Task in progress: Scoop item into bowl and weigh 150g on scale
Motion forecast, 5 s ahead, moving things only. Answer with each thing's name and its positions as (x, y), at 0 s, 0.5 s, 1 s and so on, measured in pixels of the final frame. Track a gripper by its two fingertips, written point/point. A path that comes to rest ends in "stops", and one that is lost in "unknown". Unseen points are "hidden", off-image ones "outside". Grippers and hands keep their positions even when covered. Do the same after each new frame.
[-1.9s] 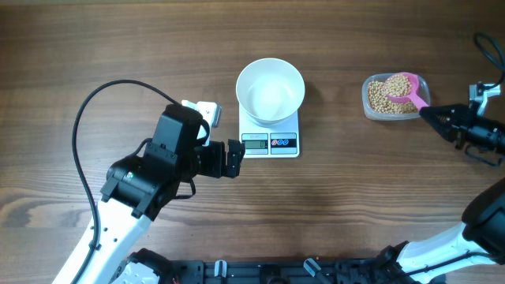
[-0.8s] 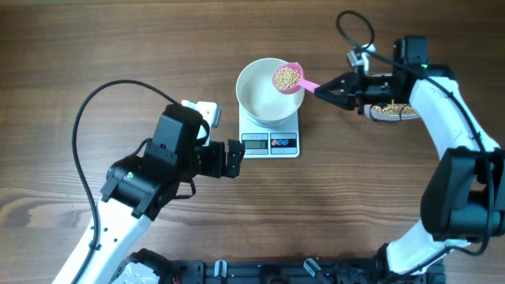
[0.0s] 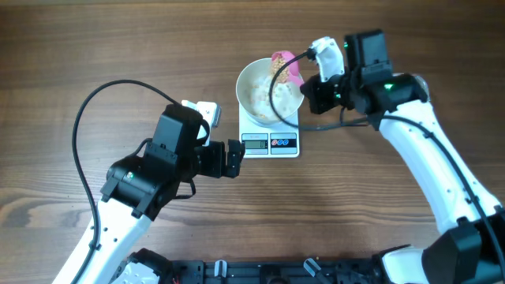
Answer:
pink plastic scoop: (287, 69) (282, 63) (272, 61) (280, 57) (337, 67) (394, 77) (396, 84) (398, 90) (400, 96) (391, 99) (392, 99)
robot's right gripper: (303, 88)/(303, 88) (301, 87)/(301, 87) (293, 86)/(293, 85) (287, 86)/(287, 86) (417, 72)/(417, 72) (405, 96)/(405, 96) (422, 103)/(422, 103) (414, 109)/(415, 109) (402, 113)/(403, 113) (391, 111)/(391, 111) (397, 114)/(397, 114)

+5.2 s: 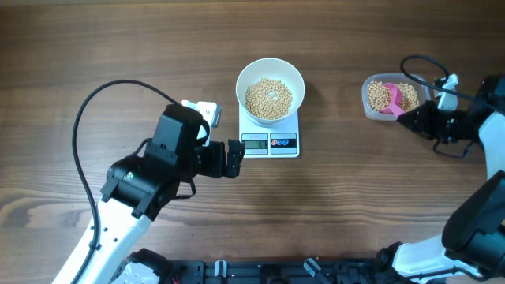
pink plastic scoop: (392, 99) (409, 93) (413, 84) (379, 75) (302, 70) (317, 69) (355, 68) (392, 66) (409, 82) (409, 95) (392, 97)
robot's right gripper: (400, 119)/(400, 119) (414, 112)/(414, 112) (429, 104)/(429, 104) (387, 93)/(387, 93) (306, 92)/(306, 92) (291, 90)/(292, 90) (295, 88)/(295, 88) (388, 80)/(388, 80) (422, 109)/(423, 109) (417, 117)/(417, 117) (390, 118)/(390, 118)

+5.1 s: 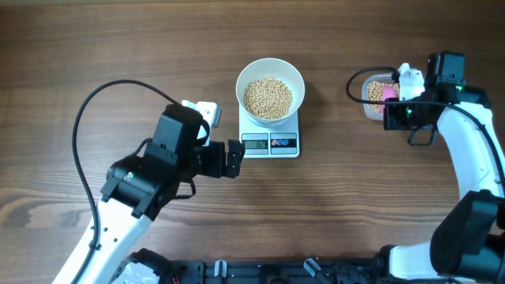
pink plastic scoop: (389, 98) (389, 98) (412, 89) (424, 86) (368, 79) (306, 72) (286, 66) (282, 62) (278, 58) (354, 73) (411, 88)
robot's right gripper: (386, 118)/(386, 118) (394, 115)/(394, 115) (425, 111)/(425, 111) (435, 112)/(435, 112) (387, 99)/(387, 100) (314, 91)/(314, 91) (299, 85)/(299, 85) (298, 92)/(299, 92) (295, 85)/(296, 85) (382, 84)/(383, 84) (420, 108)/(420, 108)

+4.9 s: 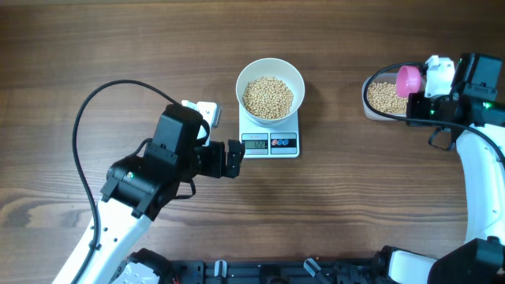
pink plastic scoop: (410, 84) (408, 95) (394, 98) (395, 98) (412, 92) (409, 81) (318, 69) (284, 67) (277, 72) (282, 78) (280, 77)
robot's right gripper: (414, 105)/(414, 105) (414, 115)/(414, 115) (396, 119)/(396, 119) (402, 115)/(402, 115) (425, 112)/(425, 112) (422, 106)/(422, 106) (339, 93)/(339, 93) (303, 87)/(303, 87) (291, 92)/(292, 92) (298, 100)/(298, 100) (298, 99)/(298, 99)

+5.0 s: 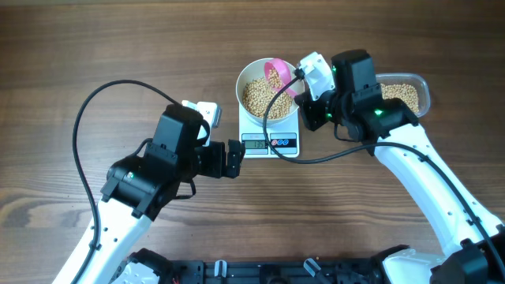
pink plastic scoop: (280, 77) (278, 75) (277, 70) (277, 67) (279, 66) (280, 65) (328, 60) (402, 70) (403, 98) (401, 99) (399, 99)
robot's right gripper: (298, 99)/(298, 99) (298, 96)/(298, 95) (298, 90)/(298, 90) (298, 90)/(299, 90) (300, 86)/(300, 86) (298, 87)/(298, 87) (320, 56)/(320, 56) (419, 102)/(419, 102) (417, 117)/(417, 117) (400, 117)/(400, 117) (397, 115)/(398, 115)

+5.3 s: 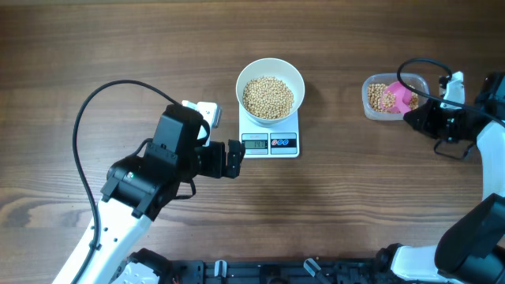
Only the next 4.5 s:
pink plastic scoop: (397, 99) (391, 89) (351, 66) (318, 58) (293, 59) (283, 62) (283, 65) (283, 68) (280, 69) (279, 68)
robot's right gripper: (407, 117)/(407, 117) (419, 110)/(419, 110) (397, 87)/(397, 87) (319, 87)/(319, 87) (308, 84)/(308, 84) (301, 87)/(301, 87) (296, 91)/(296, 91) (301, 93)/(301, 93) (296, 93)/(297, 93) (294, 92)/(294, 92)

